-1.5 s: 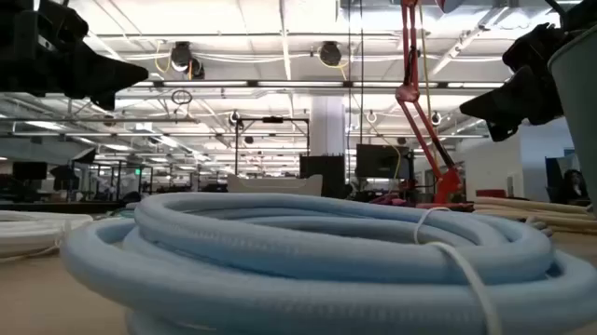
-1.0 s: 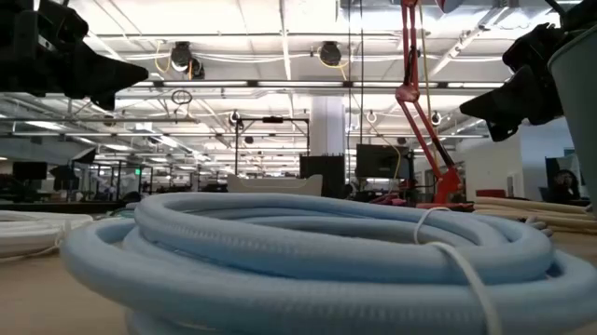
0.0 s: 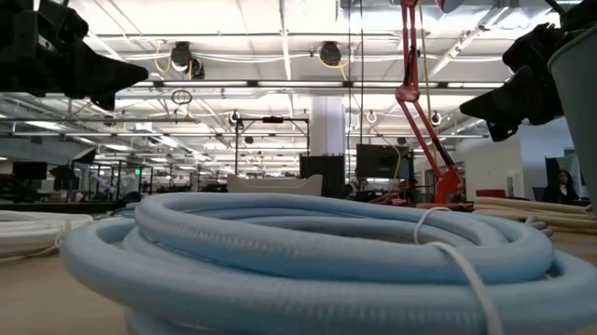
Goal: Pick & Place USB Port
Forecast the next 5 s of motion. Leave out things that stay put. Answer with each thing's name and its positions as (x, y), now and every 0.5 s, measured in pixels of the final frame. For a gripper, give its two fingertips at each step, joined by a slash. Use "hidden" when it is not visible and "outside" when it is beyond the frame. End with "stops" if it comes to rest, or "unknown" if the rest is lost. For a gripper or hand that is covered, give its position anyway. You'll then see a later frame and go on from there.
robot's left gripper: (147, 72)/(145, 71) (147, 72)/(145, 71) (147, 72)/(145, 71) (153, 66)/(153, 65) (154, 61)/(153, 59) (149, 35)/(148, 32) outside (176, 39)/(176, 36) (167, 52)/(168, 50) stops
robot's right gripper: (465, 115)/(465, 115) (463, 84)/(463, 84) (461, 30)/(461, 30) (452, 44)/(452, 44) (450, 56)/(450, 56) (449, 57)/(449, 57) (450, 57)/(450, 57) outside outside (427, 80)/(417, 84) (475, 123)/(459, 126)

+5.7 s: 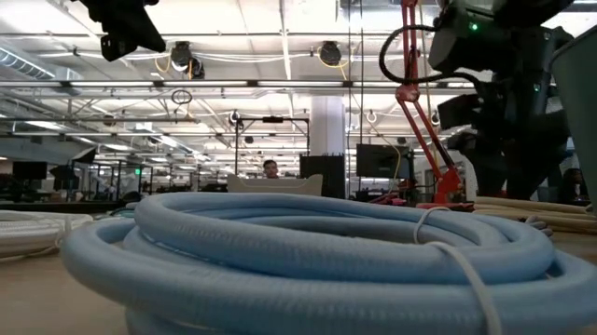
beige coiled cable: (539, 216) (541, 216) (544, 217) (530, 214) (489, 135) (448, 56) (508, 18) hidden hidden hidden hidden
robot's left gripper: (166, 49)/(166, 47) (166, 49)/(166, 47) (166, 50)/(166, 47) (165, 54)/(165, 52) (167, 75)/(167, 72) (167, 74)/(167, 72) (167, 74)/(167, 72) (164, 76)/(164, 74) (176, 38)/(176, 35) (173, 1)/outside outside
robot's right gripper: (508, 197)/(489, 194) (519, 222)/(502, 217) (516, 222)/(508, 220) (488, 203)/(486, 202) (465, 171)/(463, 170) (434, 83)/(434, 86) (533, 41)/(533, 44) outside outside outside outside

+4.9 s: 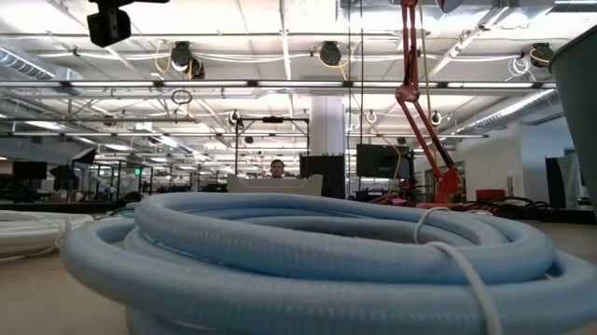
red cable bundle: (388, 202) (388, 202) (388, 202) (388, 202) (388, 202) (388, 202) (389, 202) (391, 202) (394, 203) (374, 188) (303, 129)
robot's left gripper: outside outside (178, 2)/outside (195, 14)/(196, 11) (201, 26)/(201, 24) (194, 40)/(194, 37) (189, 37)/(190, 34) (188, 34)/(188, 31) (188, 34)/(188, 31) (186, 38)/(186, 35) (185, 39)/(186, 36)
robot's right gripper: outside outside (579, 18)/(579, 30) outside (347, 20)/(352, 29) (347, 127)/(342, 131) (368, 185)/(359, 185) (363, 193)/(355, 191) (398, 216)/(388, 215) (382, 208)/(379, 208) (291, 105)/(292, 104)

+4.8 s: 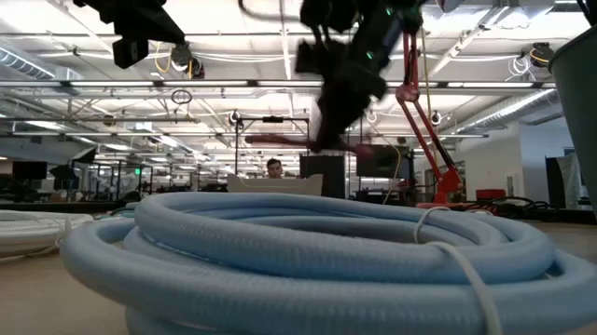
red cable bundle: (309, 144) (295, 106) (283, 134) (278, 156) (275, 169) hidden hidden hidden hidden hidden hidden
robot's left gripper: (185, 39)/(185, 37) (185, 39)/(185, 36) (184, 38)/(184, 35) (176, 34)/(176, 30) (173, 29)/(173, 26) (174, 31)/(174, 28) (182, 41)/(182, 38) (179, 44)/(180, 42) (179, 43)/(179, 41) (179, 46)/(180, 43) (168, 39)/(167, 36)
robot's right gripper: (320, 143)/(319, 142) (296, 106)/(297, 106) (286, 134)/(287, 134) (284, 166)/(284, 166) (284, 167)/(284, 166) (285, 157)/(286, 156) (284, 69)/(286, 70) (327, 52)/(329, 58) (415, 106)/(420, 110) (429, 157)/(435, 161) (398, 173)/(408, 181)

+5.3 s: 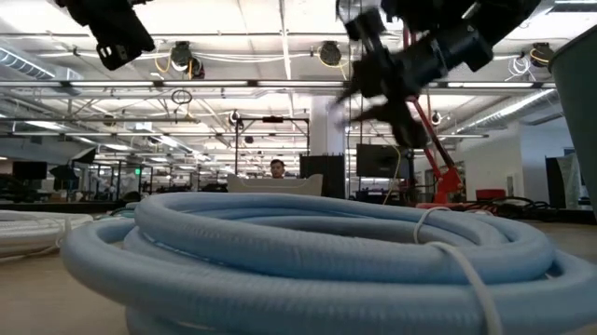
small white cable bundle: hidden hidden hidden hidden hidden hidden (354, 170) (254, 66) (244, 26) (248, 28) (246, 14)
robot's left gripper: (152, 46)/(151, 43) (150, 45)/(149, 42) (149, 44)/(148, 41) (149, 44)/(148, 41) (145, 42)/(144, 39) (146, 44)/(146, 41) (147, 45)/(146, 42) (147, 45)/(146, 42) (147, 45)/(146, 42) (171, 55)/(171, 52) (219, 40)/(220, 32)
robot's right gripper: (331, 100)/(338, 114) (306, 45)/(309, 59) (410, 149)/(428, 156) (407, 190)/(430, 194) (407, 213)/(426, 215) (406, 210)/(411, 212) (352, 181)/(356, 184) (246, 43)/(248, 49) (245, 20)/(246, 26) (257, 27)/(258, 32) (246, 3)/(246, 9)

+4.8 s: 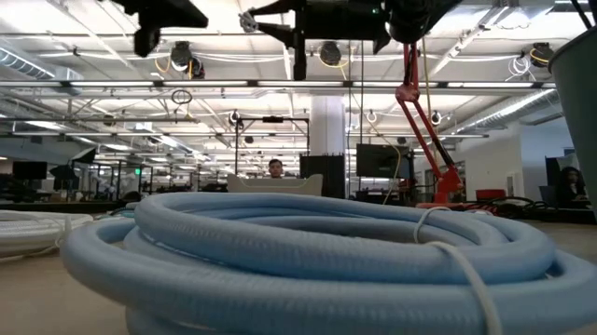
small white cable bundle: (248, 21) (242, 3) (240, 9) (239, 9) (239, 9) (238, 8) (238, 7) (238, 5) (234, 9) (238, 45) (259, 102)
robot's left gripper: (211, 25)/(212, 23) (227, 25)/outside (235, 6)/outside (251, 20)/outside (250, 10)/outside (248, 2)/outside (249, 2)/outside outside (245, 1)/outside (241, 49)/(241, 46) (273, 100)/(273, 99)
robot's right gripper: (250, 12)/(250, 18) outside (243, 1)/(243, 8) (242, 0)/(243, 7) (242, 1)/(243, 8) (242, 1)/(243, 8) outside/(242, 6) outside outside outside (338, 19)/(353, 56)

